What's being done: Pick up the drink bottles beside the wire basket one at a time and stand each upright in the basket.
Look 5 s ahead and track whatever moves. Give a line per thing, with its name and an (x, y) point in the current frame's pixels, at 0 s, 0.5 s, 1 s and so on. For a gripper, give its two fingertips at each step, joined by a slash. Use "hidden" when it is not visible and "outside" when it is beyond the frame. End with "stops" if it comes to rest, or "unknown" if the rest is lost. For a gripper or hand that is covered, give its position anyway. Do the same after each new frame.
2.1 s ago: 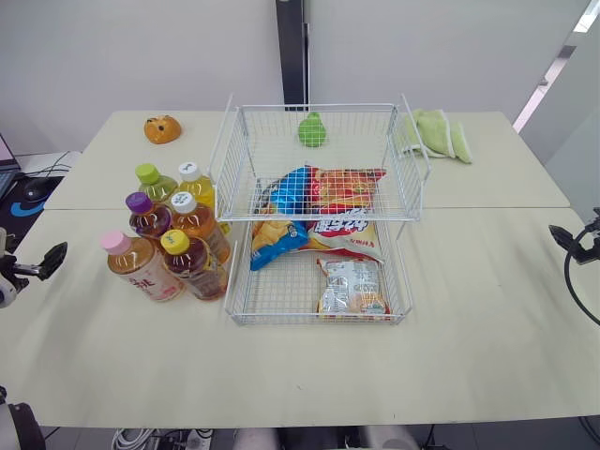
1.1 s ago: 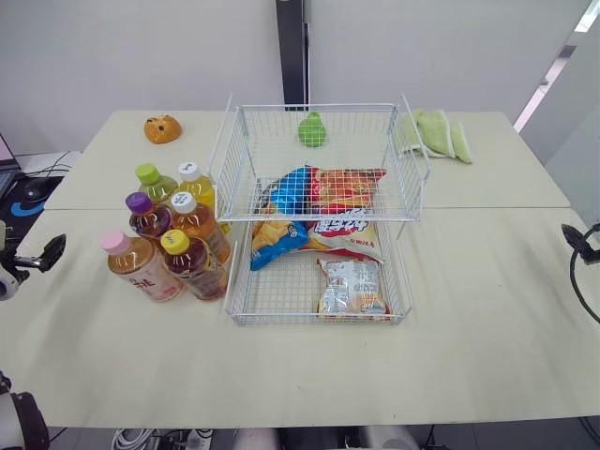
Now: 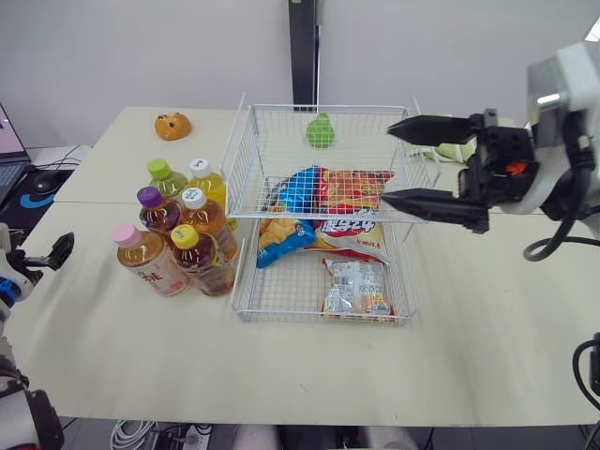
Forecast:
pink-capped peach tea bottle: (154, 262) (156, 260) (155, 261) (151, 262) (150, 262) (115, 228) (58, 170) (123, 48) (319, 28) (396, 95) (388, 105)
purple-capped iced tea bottle: (170, 225) (172, 224) (171, 225) (169, 226) (168, 226) (168, 225) (168, 224) (182, 217) (178, 219) stops
green-capped green tea bottle: (176, 196) (178, 195) (177, 196) (175, 196) (174, 197) (174, 196) (174, 194) (188, 187) (184, 188) (180, 189) (178, 190)
yellow-capped iced tea bottle: (203, 262) (205, 261) (204, 261) (202, 262) (202, 262) (202, 262) (202, 262) (215, 255) (209, 257) hidden hidden
white-capped orange drink bottle: (209, 225) (211, 224) (210, 225) (208, 226) (207, 226) (207, 225) (208, 224) (221, 219) (215, 220) hidden hidden
white-capped yellow drink bottle: (213, 196) (215, 196) (214, 196) (212, 196) (211, 197) (212, 196) (213, 194) (225, 189) (219, 189) hidden (214, 192)
left gripper: (22, 231)/(73, 233) (8, 278)/(64, 280) (37, 255)/(93, 260) (100, 221)/(148, 232) (136, 215)/(164, 225) (98, 159)/(117, 169) (24, 67)/(45, 81) outside outside (429, 28)/(446, 44) (378, 22)/(408, 36)
right gripper: (380, 196)/(386, 130) (347, 201)/(349, 140) (327, 204)/(326, 143) (331, 200)/(333, 137) (339, 197)/(343, 134) (340, 189)/(347, 127) (339, 175)/(349, 115) (368, 160)/(391, 102) (422, 157)/(464, 105) (440, 164)/(490, 115) (433, 165)/(481, 114)

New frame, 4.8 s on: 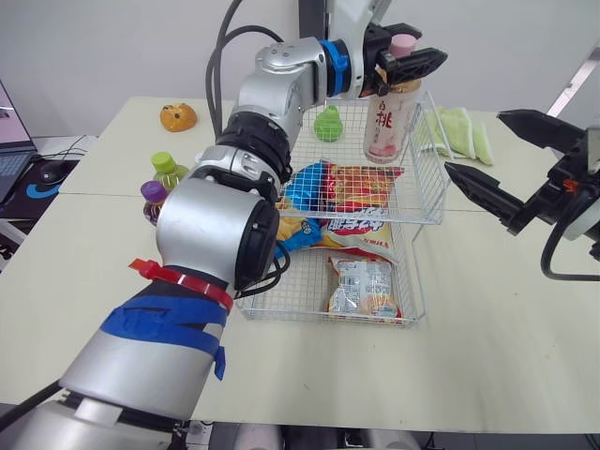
purple-capped iced tea bottle: (173, 219) hidden (163, 223) (180, 217) (180, 218) (177, 220) (173, 221) (122, 206) (149, 155) (251, 89) (321, 62)
left gripper: (422, 34)/(447, 54) (313, 6)/(348, 9) (93, 83)/(141, 98) (9, 259)/(61, 263) (73, 231)/(122, 237) (138, 180)/(182, 190) (155, 181)/(182, 187) (102, 153)/(124, 160) (136, 97)/(159, 104) (256, 37)/(278, 39) (338, 10)/(358, 14)
right gripper: (444, 163)/(497, 114) (415, 168)/(458, 113) (351, 185)/(367, 124) (313, 194)/(313, 132) (323, 191)/(328, 130) (337, 189)/(350, 129) (341, 191)/(355, 130) (343, 181)/(358, 120) (357, 170)/(379, 110) (377, 161)/(410, 105) (394, 157)/(434, 102)

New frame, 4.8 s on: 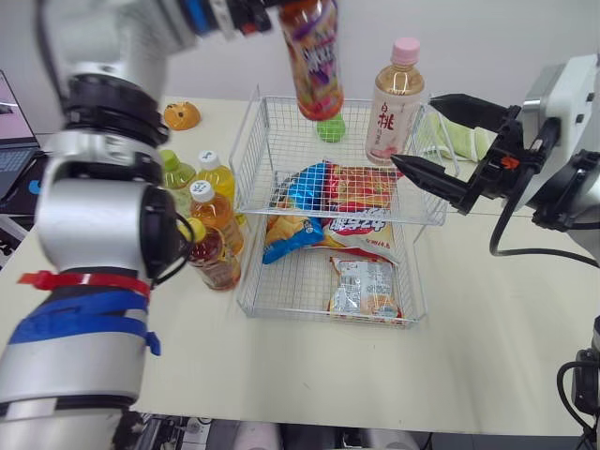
pink-capped peach tea bottle: (392, 107) (392, 107) (385, 106) (379, 107) (385, 111) (389, 115) (388, 114) (388, 113) (387, 110) stops
purple-capped iced tea bottle: (312, 49) (334, 83) (340, 104) (333, 105) (341, 108) (346, 111) (345, 111) (344, 110) (342, 107) stops
green-capped green tea bottle: (184, 188) hidden hidden (173, 191) (184, 190) (191, 189) (188, 189) (185, 189) (175, 187) (146, 76) (212, 22)
left gripper: (328, 0)/(349, 0) (352, 26)/(371, 36) (321, 25)/(346, 34) (156, 73)/(198, 76) (14, 206)/(67, 210) (39, 229)/(91, 228) (90, 199)/(128, 200) (140, 170)/(166, 171) (162, 147)/(180, 150) outside (270, 0)/(291, 0)
right gripper: (390, 157)/(428, 101) (399, 158)/(442, 104) (397, 159)/(438, 106) (362, 166)/(388, 111) (322, 177)/(333, 121) (320, 179)/(330, 122) (328, 177)/(342, 119) (336, 176)/(355, 117) (342, 173)/(364, 114) (344, 162)/(369, 105) (355, 152)/(386, 97)

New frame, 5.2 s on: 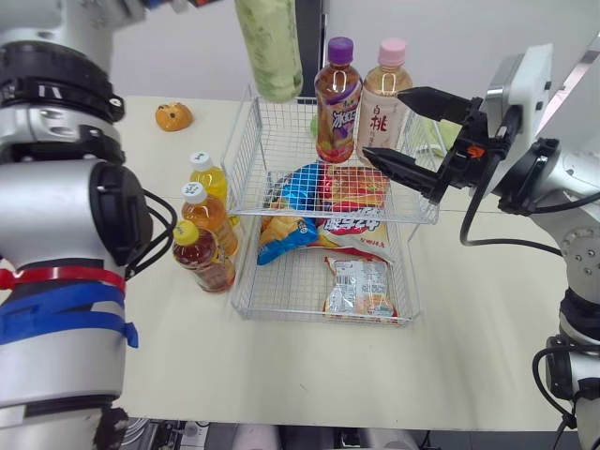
pink-capped peach tea bottle: (383, 107) (386, 107) (389, 109) (391, 111) (394, 117) (394, 117) (387, 116) (387, 116) (394, 113) stops
purple-capped iced tea bottle: (337, 104) (340, 104) (343, 105) (347, 106) (352, 112) (352, 112) (343, 111) (343, 111) (350, 109) stops
green-capped green tea bottle: (266, 33) (297, 95) (295, 97) (292, 100) (298, 104) (296, 106) (288, 105) (288, 105) (293, 102) stops
yellow-capped iced tea bottle: (203, 258) (203, 258) (204, 257) (205, 256) (211, 253) (211, 253) (203, 259) (202, 261) (147, 205) (236, 183) (324, 160)
left gripper: (270, 0)/(291, 0) (302, 28)/(321, 41) (202, 81)/(232, 93) (102, 134)/(143, 144) (46, 259)/(100, 265) (121, 233)/(172, 247) (189, 212)/(231, 229) (193, 215)/(213, 221) (141, 141)/(162, 152) (248, 120)/(265, 134) (356, 98)/(367, 117)
right gripper: (362, 149)/(397, 95) (379, 151)/(418, 98) (358, 158)/(388, 104) (337, 165)/(357, 109) (315, 182)/(322, 122) (315, 188)/(319, 127) (336, 182)/(351, 122) (339, 185)/(353, 127) (333, 164)/(349, 105) (368, 173)/(395, 118) (403, 183)/(440, 131)

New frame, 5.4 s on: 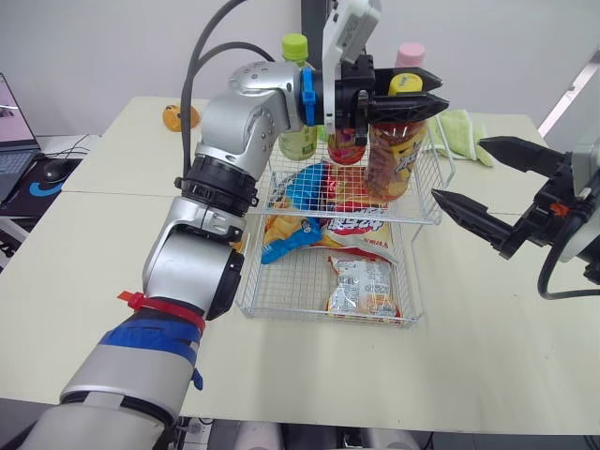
white-capped orange drink bottle: (215, 220) (213, 220) (209, 223) (213, 222) (214, 222) (213, 222) (212, 222) (238, 194) (270, 159) (302, 124) (331, 128)
left gripper: (442, 82)/(449, 103) (418, 16)/(441, 27) (214, 51)/(253, 74) (111, 207)/(155, 219) (126, 227)/(164, 234) (161, 206)/(190, 214) (196, 186)/(217, 193) (236, 148)/(253, 158) (278, 105)/(292, 119) (319, 63)/(331, 81) (352, 68)/(362, 87)
right gripper: (431, 190)/(477, 142) (425, 191)/(468, 141) (368, 205)/(393, 150) (329, 207)/(342, 148) (326, 205)/(339, 146) (330, 204)/(346, 145) (334, 203)/(353, 145) (346, 197)/(370, 139) (360, 190)/(389, 131) (374, 182)/(408, 124) (384, 185)/(422, 129)

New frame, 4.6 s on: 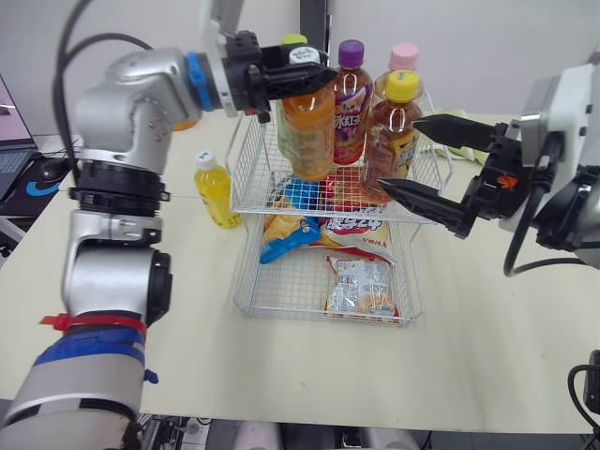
white-capped orange drink bottle: (308, 117) (337, 131) (339, 133) (338, 133) (340, 134) (343, 136) (342, 135) (341, 134) (340, 132) (346, 133) (339, 132)
white-capped yellow drink bottle: (217, 191) (220, 191) (218, 191) (216, 191) (219, 191) (223, 191) (220, 191) (219, 192) (201, 178) (187, 69) (262, 73)
left gripper: (327, 54)/(338, 73) (358, 72)/(368, 90) (293, 32)/(315, 56) (188, 85)/(224, 102) (95, 217)/(141, 220) (134, 183)/(181, 191) (191, 151)/(229, 161) (203, 152)/(229, 157) (190, 132)/(208, 139) (179, 0)/(203, 0) (267, 0)/(289, 0)
right gripper: (377, 181)/(412, 123) (386, 186)/(424, 131) (372, 191)/(405, 133) (345, 193)/(368, 132) (317, 192)/(330, 128) (329, 187)/(344, 122) (347, 179)/(369, 113) (349, 177)/(372, 113) (350, 175)/(374, 113) stops

